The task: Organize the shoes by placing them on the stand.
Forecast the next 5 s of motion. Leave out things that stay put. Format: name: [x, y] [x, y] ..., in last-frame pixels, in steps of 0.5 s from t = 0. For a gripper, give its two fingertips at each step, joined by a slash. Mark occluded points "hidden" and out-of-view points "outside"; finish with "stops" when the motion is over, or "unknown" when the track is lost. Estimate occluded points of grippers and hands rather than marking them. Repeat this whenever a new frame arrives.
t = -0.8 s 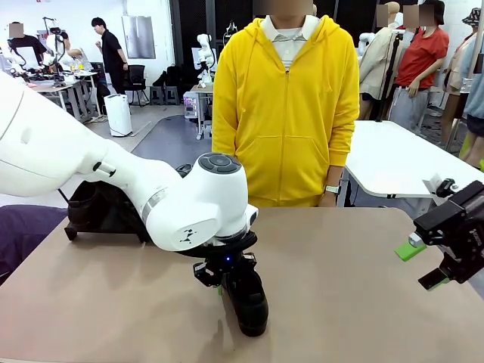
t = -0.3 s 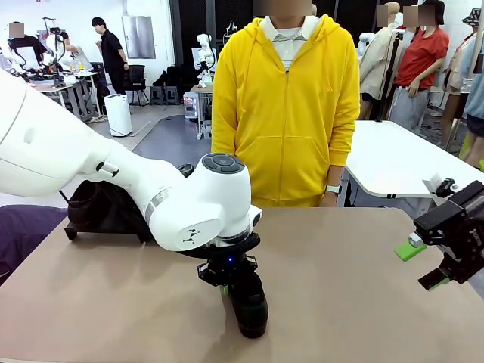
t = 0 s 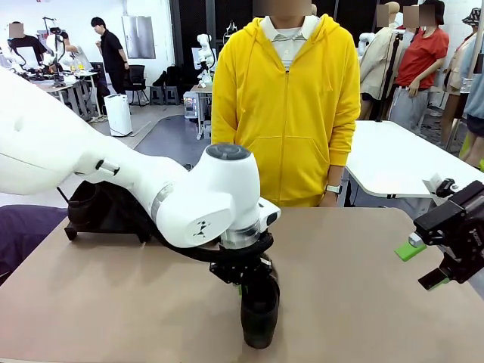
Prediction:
black leather shoe: [259, 299] [214, 223] [199, 209] [201, 208] [200, 172] [197, 178] [197, 184] [197, 189] [197, 193] stops
robot's left gripper: [245, 290]/[243, 289] [200, 221]/[199, 221] [183, 204]/[181, 204] [187, 205]/[185, 205] [186, 172]/[184, 172] [184, 181]/[182, 180] [184, 186]/[182, 186] [184, 188]/[183, 188] [194, 189]/[179, 191] [205, 187]/[176, 189] [200, 163]/[168, 164]

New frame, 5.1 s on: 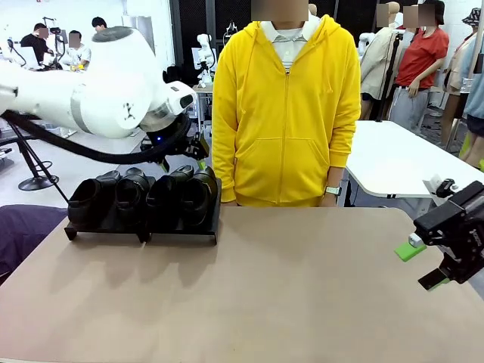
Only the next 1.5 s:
robot's left gripper: [200, 170]/[168, 172] [119, 225]/[88, 241] [34, 243]/[6, 271] [53, 254]/[22, 280]

